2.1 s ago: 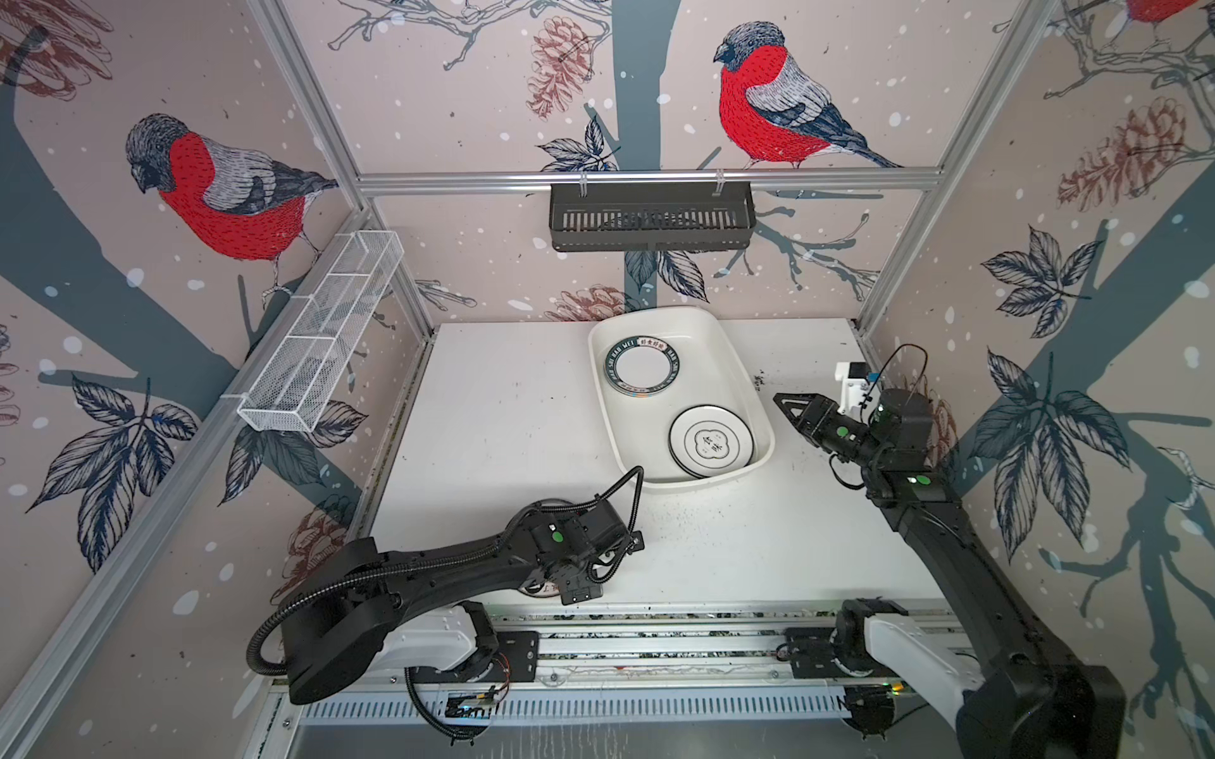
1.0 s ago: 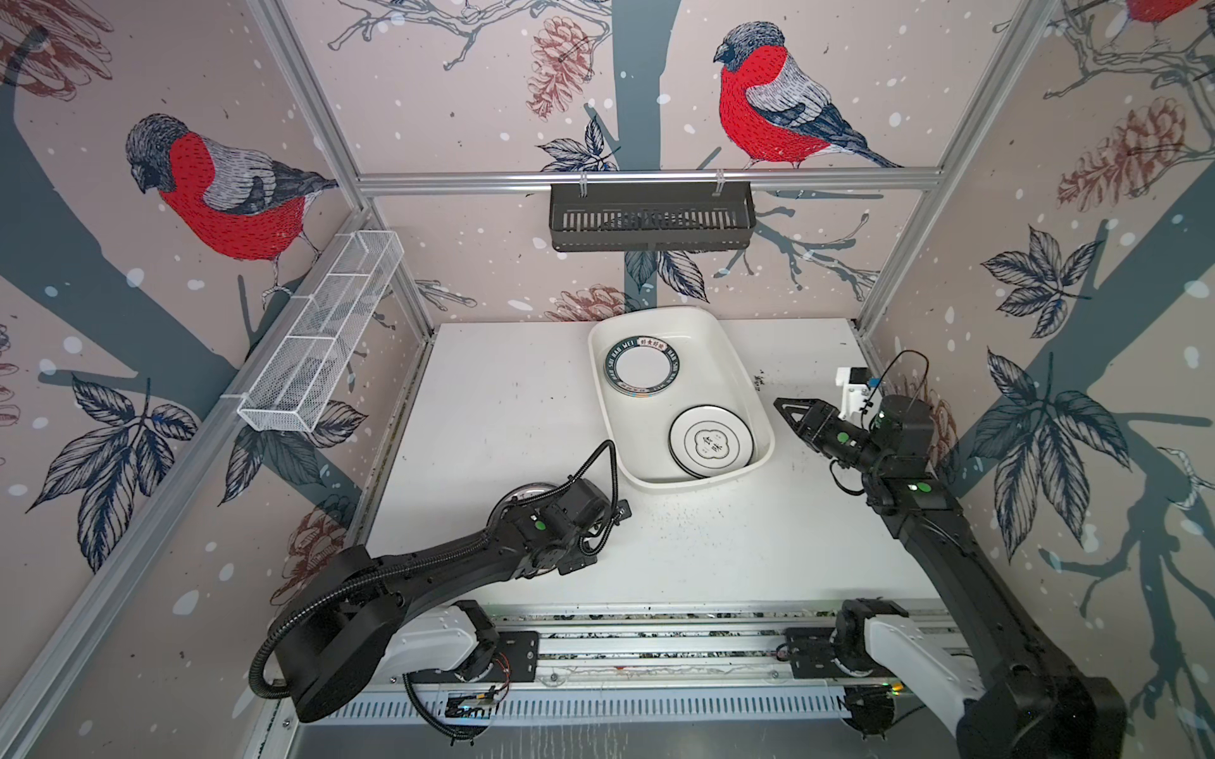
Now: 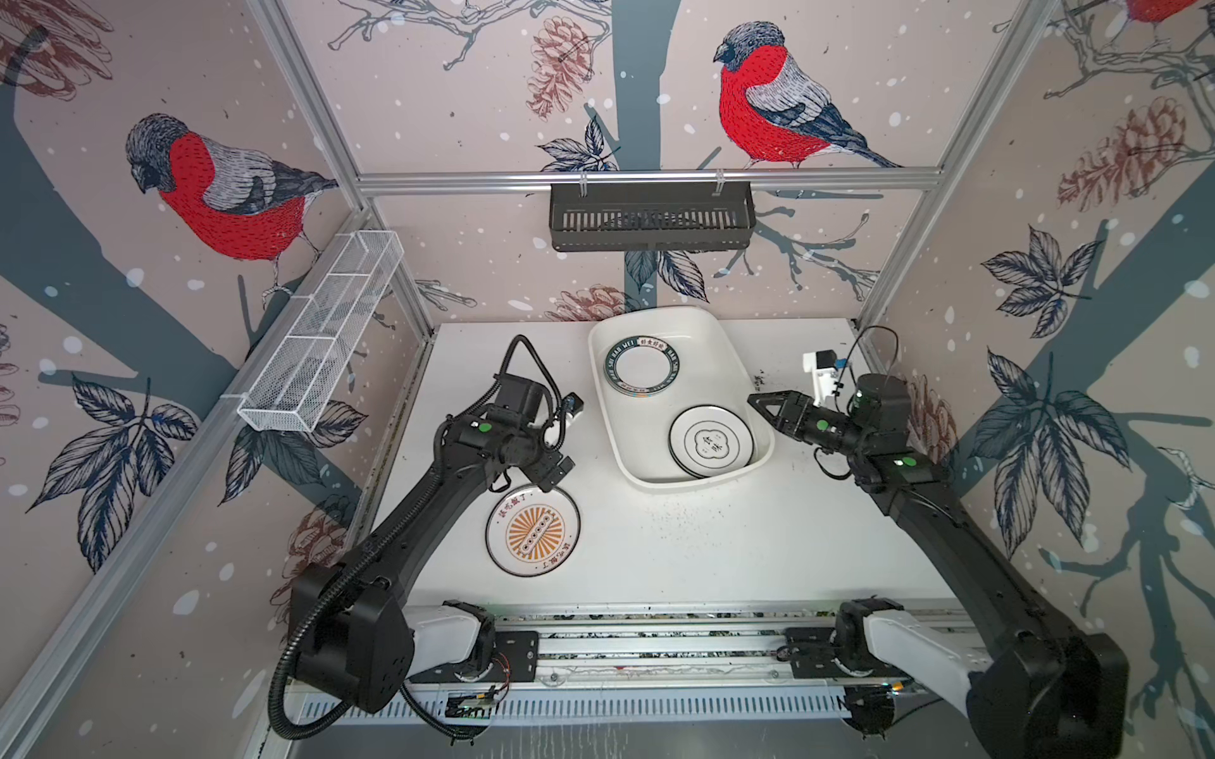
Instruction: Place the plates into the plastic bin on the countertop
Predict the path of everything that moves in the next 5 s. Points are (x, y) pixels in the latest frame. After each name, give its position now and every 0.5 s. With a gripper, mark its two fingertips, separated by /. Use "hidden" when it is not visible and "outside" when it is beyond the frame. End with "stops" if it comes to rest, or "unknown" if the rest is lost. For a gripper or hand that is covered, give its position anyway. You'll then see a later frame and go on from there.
orange sunburst plate: (532, 529) (532, 529) (532, 529) (532, 529) (532, 529) (532, 529) (532, 529) (535, 527) (537, 514) (535, 489) (539, 465)
robot's left gripper: (533, 434)/(565, 469) (493, 455)/(528, 474) (476, 470)/(505, 480) (489, 499)/(508, 503) (495, 505)/(508, 507) (501, 510)/(508, 510) (504, 504)/(507, 504) (507, 506)/(510, 506) (508, 496)/(509, 496) (510, 469)/(512, 469) (509, 437)/(511, 437)
robot's right gripper: (748, 398)/(756, 403) (705, 417)/(712, 419) (703, 423)/(710, 425) (701, 424)/(708, 426) (700, 426)/(707, 428) (699, 428)/(705, 430) (699, 428)/(705, 430) (698, 427)/(704, 430) (699, 426)/(705, 428) (700, 419)/(706, 421) (702, 414)/(708, 417)

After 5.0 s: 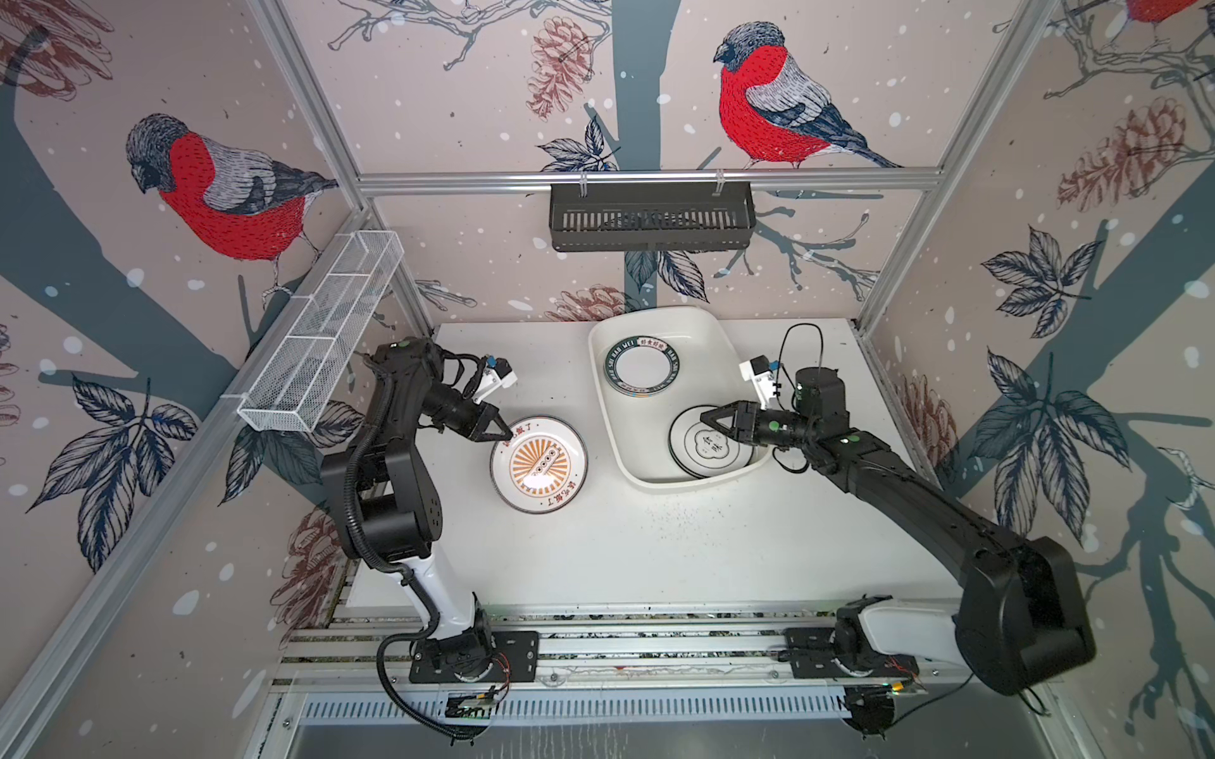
orange sunburst plate: (539, 465) (583, 425) (652, 407) (690, 406) (700, 416) (710, 427) (712, 428) (712, 426) (711, 430) stops
robot's left gripper: (509, 437)/(511, 437) (548, 389)/(550, 390) (627, 378)/(629, 379) (658, 383)/(660, 384) (676, 400)/(678, 400) (683, 406)/(685, 406) (682, 407)/(684, 408) (683, 400)/(685, 400) (679, 411)/(682, 411) (678, 413)/(681, 413) (670, 419)/(678, 420)
robot's right gripper: (702, 414)/(708, 417) (707, 406)/(713, 408) (736, 397)/(742, 400) (747, 411)/(754, 415) (752, 420)/(759, 424) stops

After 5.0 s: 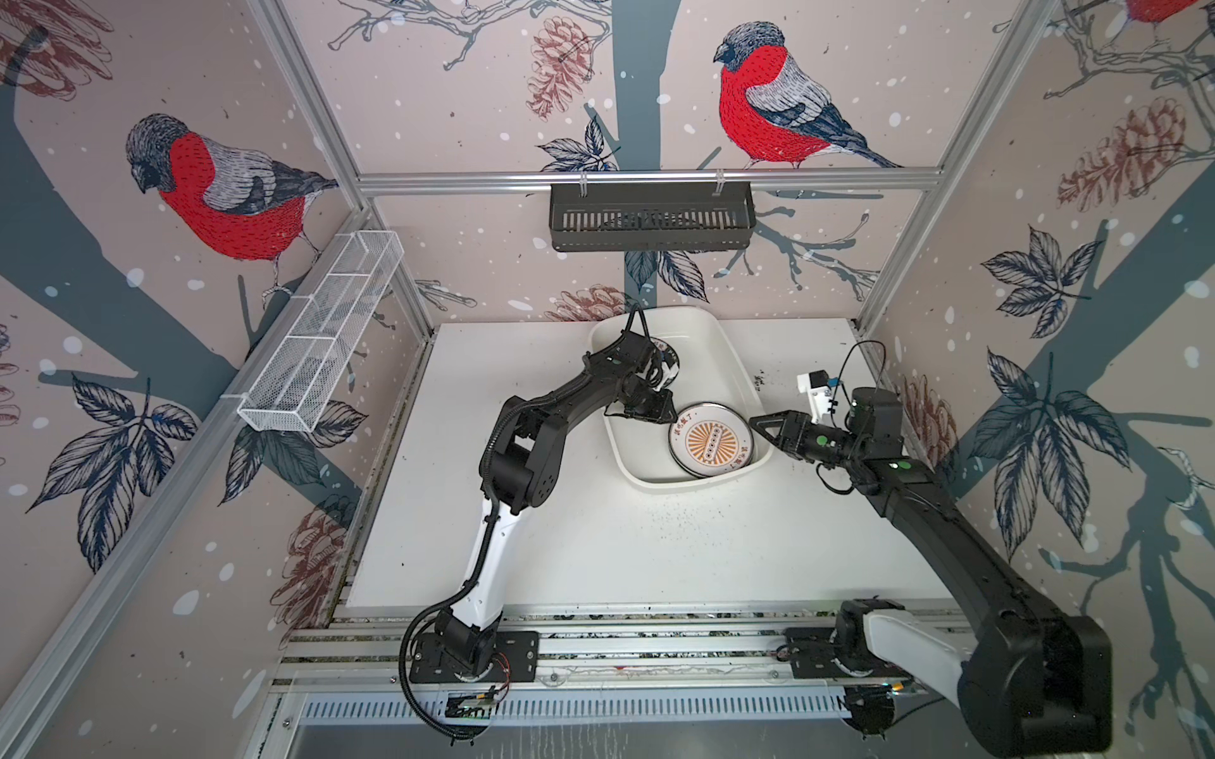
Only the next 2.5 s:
robot's left gripper: (671, 418)/(678, 419) (666, 409)/(682, 412) (638, 363)/(669, 379) (516, 380)/(559, 387) (457, 433)/(504, 426) (468, 438)/(514, 434)
robot's right gripper: (750, 420)/(756, 425) (753, 414)/(760, 419) (792, 385)/(821, 402) (824, 417)/(868, 432) (821, 430)/(866, 443) (813, 418)/(858, 427)

